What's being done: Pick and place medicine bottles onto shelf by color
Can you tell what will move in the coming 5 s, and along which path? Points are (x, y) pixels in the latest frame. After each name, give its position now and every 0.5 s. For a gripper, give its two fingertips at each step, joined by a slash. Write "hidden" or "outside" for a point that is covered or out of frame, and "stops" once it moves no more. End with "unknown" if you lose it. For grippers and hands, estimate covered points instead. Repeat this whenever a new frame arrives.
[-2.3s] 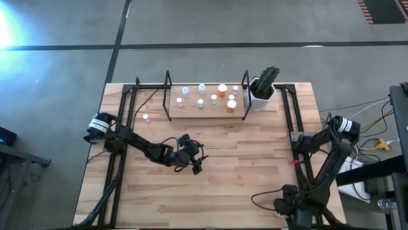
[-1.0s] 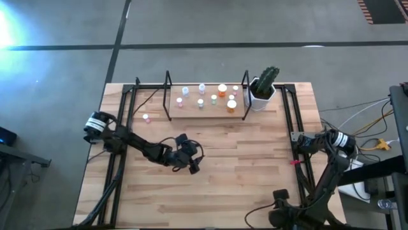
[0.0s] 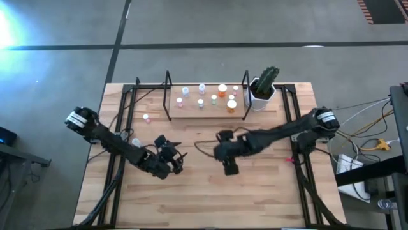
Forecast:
robot's left gripper: (181, 144)/(187, 152) (206, 146)/(210, 156) (214, 146)/(217, 156) (214, 147)/(216, 154) (212, 147)/(214, 154) (204, 145)/(206, 153) (209, 148)/(210, 156) (209, 148)/(210, 156) (206, 147)/(208, 157) (192, 139)/(193, 153) (207, 147)/(204, 163)
robot's right gripper: (219, 160)/(218, 152) (214, 154)/(214, 146) (214, 154)/(213, 146) (212, 154)/(212, 146) (212, 153)/(211, 141) (223, 152)/(223, 141) (215, 157)/(214, 146) (205, 156)/(204, 146) (204, 156)/(204, 149) stops

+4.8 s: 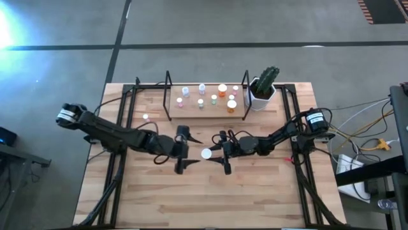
orange pill bottle with white cap: (206, 154) (206, 154) (207, 154) (207, 155) (206, 158) (199, 145) (193, 127) (189, 103) (191, 104) stops
robot's left gripper: (202, 143)/(200, 159) (211, 146)/(207, 161) (210, 150)/(206, 160) (210, 151)/(206, 160) (209, 153)/(205, 162) (203, 153)/(200, 162) (192, 116)/(197, 122) (185, 99)/(191, 103) (188, 100)/(194, 104) stops
robot's right gripper: (206, 157)/(206, 150) (206, 157)/(206, 150) (206, 157)/(206, 151) (206, 158)/(206, 151) (207, 161)/(206, 149) (214, 158)/(213, 147) (227, 155)/(228, 145) stops

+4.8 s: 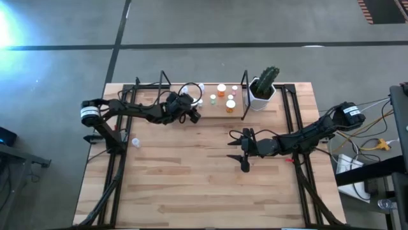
robot's left gripper: (190, 99)/(196, 104) (188, 98)/(196, 105) (188, 93)/(197, 101) (189, 83)/(198, 92) (201, 107)/(202, 120) (164, 139)/(166, 152) (140, 133)/(145, 141) (131, 136)/(138, 142) (133, 136)/(138, 144) (136, 139)/(139, 148) (135, 143)/(138, 151)

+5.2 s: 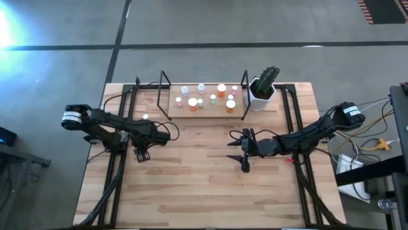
robot's left gripper: (136, 144)/(137, 150) (145, 150)/(147, 154) (169, 147)/(170, 152) (188, 109)/(189, 114) (179, 105)/(181, 109) (178, 106)/(180, 110) (177, 105)/(180, 110) (177, 102)/(181, 109) (176, 97)/(181, 104) (180, 107)/(184, 117) (153, 128)/(162, 133)

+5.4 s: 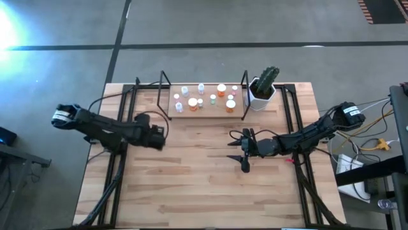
robot's left gripper: (143, 125)/(153, 126) (142, 121)/(150, 122) (139, 120)/(149, 120) (138, 118)/(149, 118) (139, 116)/(150, 115) (140, 116)/(148, 115) (145, 119)/(153, 119) (144, 117)/(152, 117) (144, 116)/(151, 116) (146, 116)/(150, 117) (150, 132)/(154, 134)

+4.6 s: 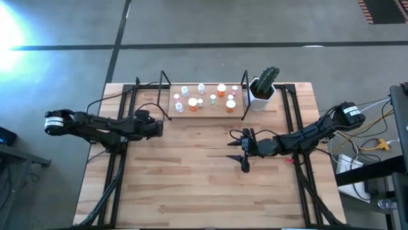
robot's left gripper: (147, 117)/(151, 118) (151, 136)/(154, 138) (176, 159)/(178, 162) (204, 148)/(203, 152) (197, 87)/(199, 91) (191, 80)/(193, 83) (192, 86)/(195, 88) (192, 86)/(195, 89) (191, 85)/(196, 90) (191, 77)/(198, 84) (191, 71)/(198, 78)

